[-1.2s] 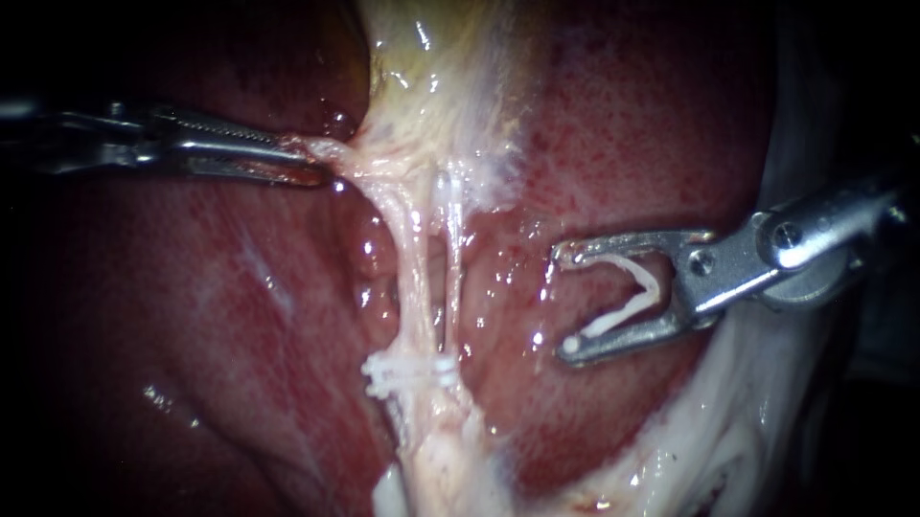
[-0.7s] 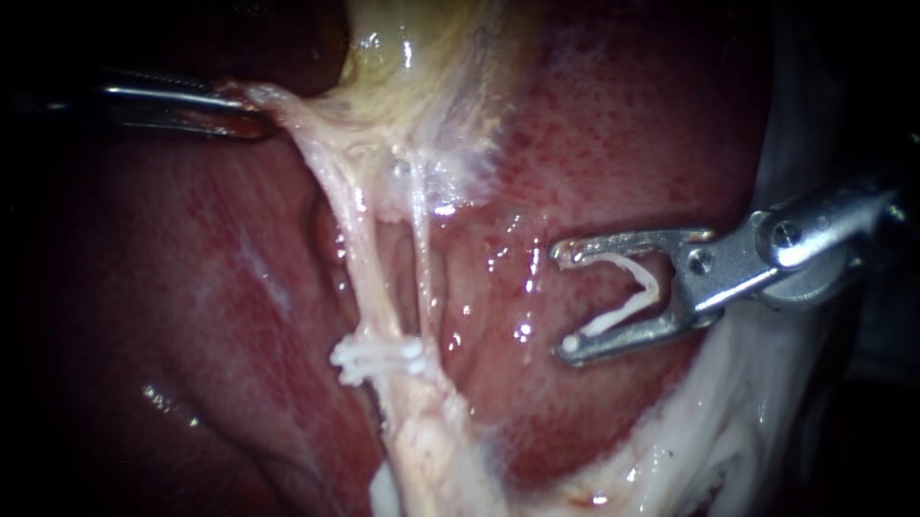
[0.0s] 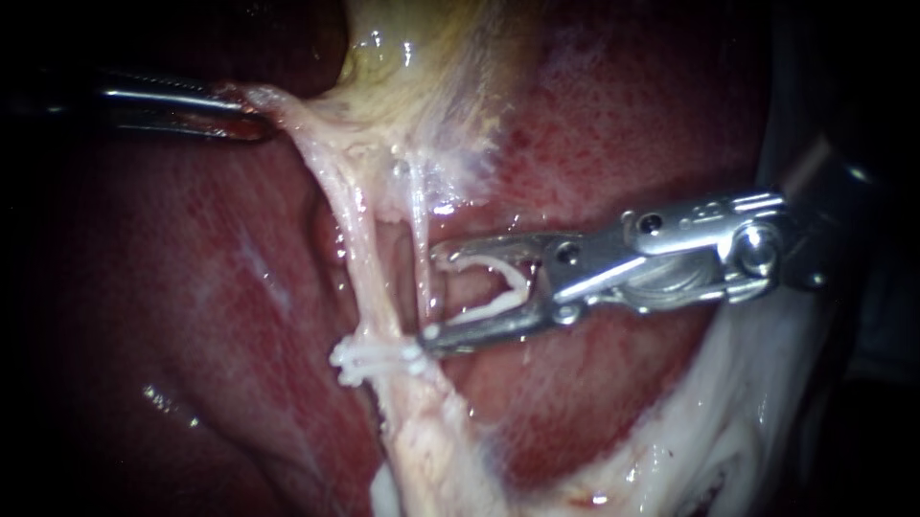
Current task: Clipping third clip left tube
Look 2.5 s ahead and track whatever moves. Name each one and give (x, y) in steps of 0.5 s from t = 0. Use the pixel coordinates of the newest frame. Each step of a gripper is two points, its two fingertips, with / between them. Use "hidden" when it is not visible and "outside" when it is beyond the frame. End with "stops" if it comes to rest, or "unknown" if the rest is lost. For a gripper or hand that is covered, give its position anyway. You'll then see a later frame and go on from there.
white surgical clip: (482, 294) (444, 296) (403, 290) (362, 284) (352, 272) (349, 258)
right gripper: (434, 256)/(421, 342) (405, 263)/(387, 335) (358, 260)/(341, 331) (311, 258)/(295, 327) (297, 254)/(287, 300) (292, 250)/(289, 269)

